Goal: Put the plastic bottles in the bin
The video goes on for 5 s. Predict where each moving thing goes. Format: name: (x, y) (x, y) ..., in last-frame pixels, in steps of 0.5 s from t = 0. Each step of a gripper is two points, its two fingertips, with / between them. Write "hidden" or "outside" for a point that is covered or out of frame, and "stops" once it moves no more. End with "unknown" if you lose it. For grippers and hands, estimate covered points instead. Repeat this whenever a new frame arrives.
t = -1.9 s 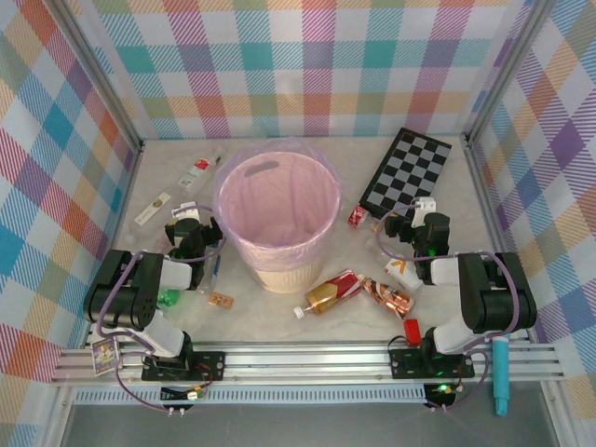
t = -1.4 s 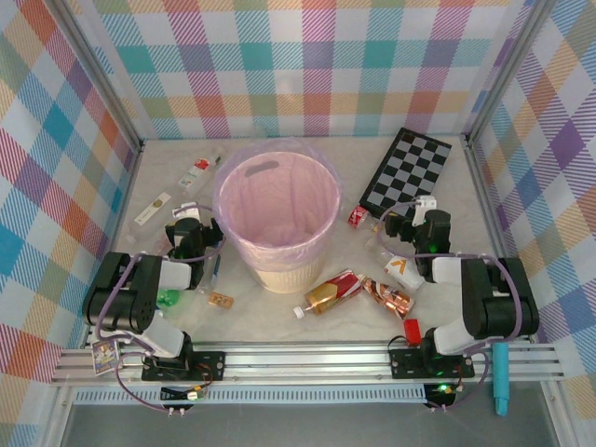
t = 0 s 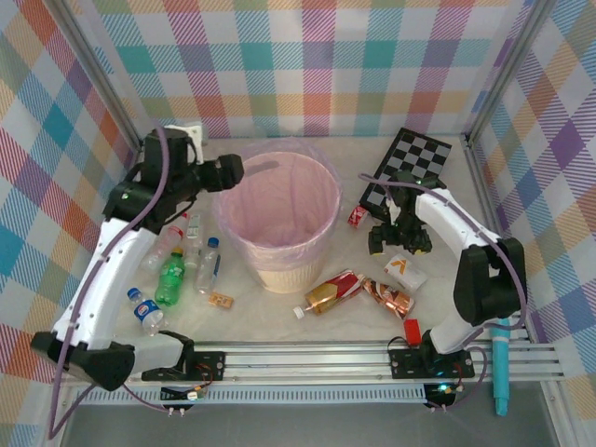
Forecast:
bottle with white and orange label: (399, 265) (399, 265) (400, 263) (405, 231) (385, 173) (319, 169) (289, 216) (298, 236) stops
robot's left gripper: (204, 167)/(235, 164) (222, 189)/(249, 186) (222, 188)/(249, 184) (221, 185)/(249, 179) (223, 183)/(250, 177) (226, 180)/(252, 173) (222, 180)/(249, 173) stops
robot's right gripper: (378, 253)/(411, 253) (371, 256)/(403, 255) (378, 254)/(400, 252) (385, 229)/(406, 225) (383, 145)/(405, 144) (286, 139)/(300, 137) (268, 204)/(285, 198) (263, 213)/(292, 201) (275, 184)/(308, 170) (362, 222)/(400, 230) (376, 283)/(401, 312)

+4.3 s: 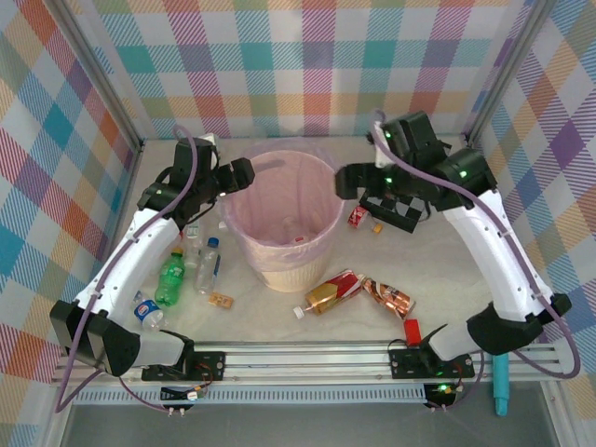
brown coffee bottle: (387, 296) (387, 296) (387, 296) (387, 291) (389, 281) (398, 266) (411, 233) (363, 215) (314, 197) (285, 196) (282, 221)
robot's right gripper: (340, 184)/(377, 181) (370, 270)/(403, 292) (384, 287)/(399, 318) (379, 279)/(387, 306) (379, 278)/(385, 296) (389, 259)/(395, 276) (417, 212)/(427, 229) (380, 155)/(396, 165) (290, 159)/(307, 159) (276, 208)/(293, 203) (280, 233)/(296, 227)

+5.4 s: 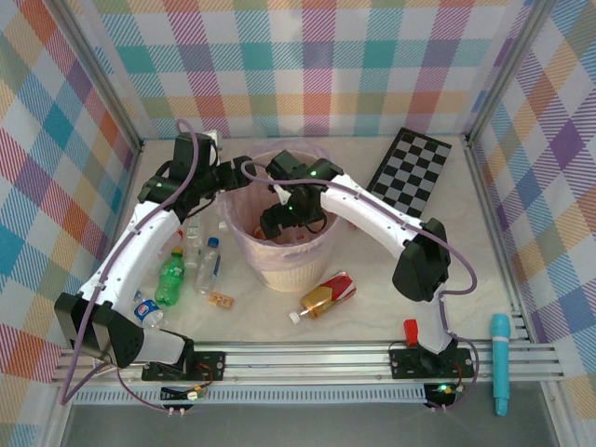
red-label bottle with yellow cap: (355, 214) (355, 214) (355, 214) (355, 214) (355, 214) (349, 220) (356, 212) (366, 199) (367, 190) (330, 194) (293, 198)
robot's right gripper: (271, 233)/(300, 221) (264, 202)/(293, 184) (350, 162)/(382, 149) (351, 203)/(376, 193) (344, 210)/(366, 203) (342, 223)/(362, 218) (344, 231)/(363, 230) (348, 229)/(365, 228) (369, 187)/(389, 185) (335, 166)/(356, 158) (276, 208)/(295, 199)

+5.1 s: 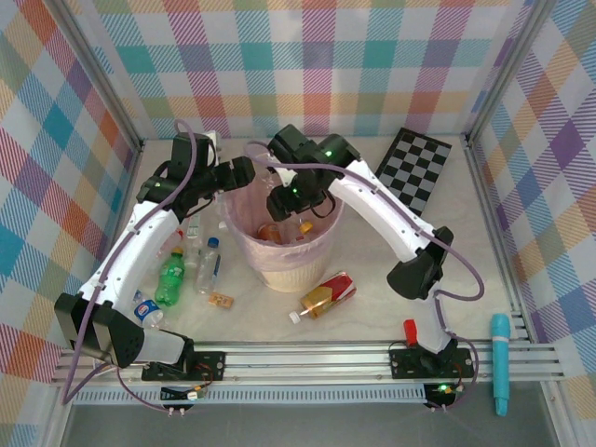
red-label bottle with yellow cap: (286, 198) (289, 226) (286, 239) stops
gold and red tea bottle: (325, 296) (325, 296) (325, 296) (325, 296) (325, 296) (325, 296) (334, 291) (349, 283) (364, 275) (392, 233) (389, 173)
robot's right gripper: (279, 213)/(298, 205) (283, 240)/(303, 232) (276, 237)/(307, 225) (267, 199)/(301, 188) (317, 218)/(352, 218) (346, 278)/(374, 296) (323, 281)/(345, 305) (326, 288)/(342, 309) (348, 277)/(362, 294) (398, 228)/(415, 243) (413, 144)/(431, 158)

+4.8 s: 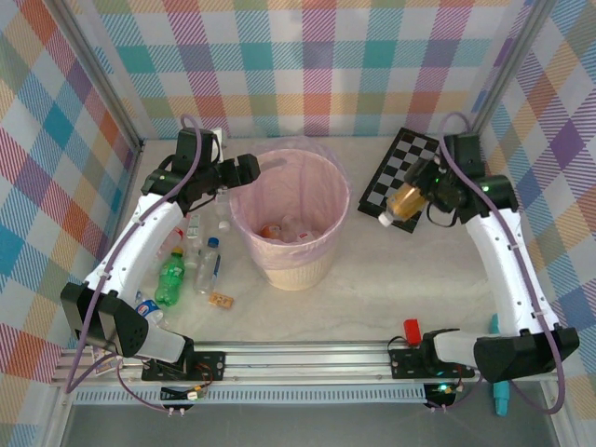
bin with pink liner: (290, 212) (290, 212) (293, 205) (295, 201) (295, 201) (307, 202) (332, 207) (354, 216) (355, 217) (352, 218) (343, 220)
bottle with white and orange label: (301, 237) (301, 237) hidden hidden (308, 228) (317, 229) (338, 235) (355, 243) (351, 242) (349, 242) (341, 244)
brown coffee bottle: (277, 239) (277, 239) hidden hidden hidden hidden hidden (332, 244) (331, 244) (329, 244) (323, 246)
red-label bottle with yellow cap: (287, 240) (287, 240) hidden hidden hidden hidden hidden (341, 246) (341, 246) (338, 246) (331, 248)
gold and red tea bottle: (413, 194) (352, 142) (316, 182) (295, 212) (295, 219) (305, 220) (328, 226) (357, 235) (371, 238) (368, 237) (359, 240)
robot's left gripper: (226, 175)/(254, 168) (228, 174)/(255, 168) (241, 169)/(253, 167) (244, 170)/(254, 168) (245, 170)/(254, 168) (251, 170)/(258, 169) (294, 170)/(300, 170) (305, 177)/(327, 180) (269, 164)/(299, 167) (216, 165)/(245, 159) (209, 198)/(233, 192)
robot's right gripper: (414, 176)/(433, 191) (349, 123)/(368, 133) (282, 183)/(303, 181) (281, 219)/(308, 214) (271, 199)/(305, 192) (359, 141)/(393, 150) (389, 167)/(415, 188) (389, 182)/(414, 202) (386, 184)/(409, 202) (384, 184)/(404, 201) (377, 190)/(396, 207)

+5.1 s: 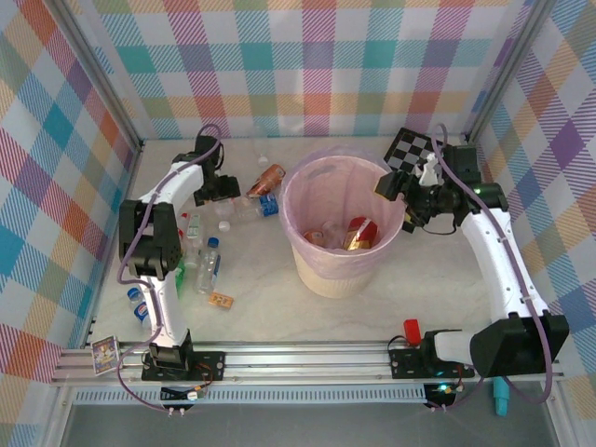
bin with pink liner: (341, 221) (335, 221) (328, 222) (323, 223) stops
bottle with white and orange label: (339, 245) (334, 246) (329, 246) stops
brown coffee bottle: (321, 247) (316, 247) (309, 249) (305, 249) (305, 249) (304, 249) (304, 249) (304, 249) hidden hidden hidden
red-label bottle with yellow cap: (330, 249) (324, 249) (318, 251) (314, 251) (313, 251) (313, 250) hidden hidden hidden hidden hidden
gold and red tea bottle: (358, 240) (353, 241) (347, 242) (342, 242) stops
clear bottle with white cap: (223, 195) (223, 193) (220, 166) (243, 147) (304, 159) (329, 189) (328, 210) (324, 226) (312, 232) (305, 239) (302, 244)
robot's left gripper: (210, 201)/(233, 195) (215, 199)/(232, 195) (217, 187)/(233, 183) (219, 127)/(235, 128) (303, 144)/(313, 151) (316, 197)/(326, 205) (317, 220)/(325, 228) (311, 226)/(327, 242) (317, 196)/(337, 223) (229, 130)/(259, 128) (232, 154)/(259, 143)
robot's right gripper: (375, 192)/(393, 209) (368, 195)/(386, 212) (364, 196)/(382, 213) (356, 193)/(374, 209) (367, 167)/(388, 185) (389, 155)/(415, 172) (391, 158)/(417, 175) (390, 162)/(416, 180) (390, 164)/(415, 182) (389, 165)/(414, 182) (387, 172)/(413, 190)

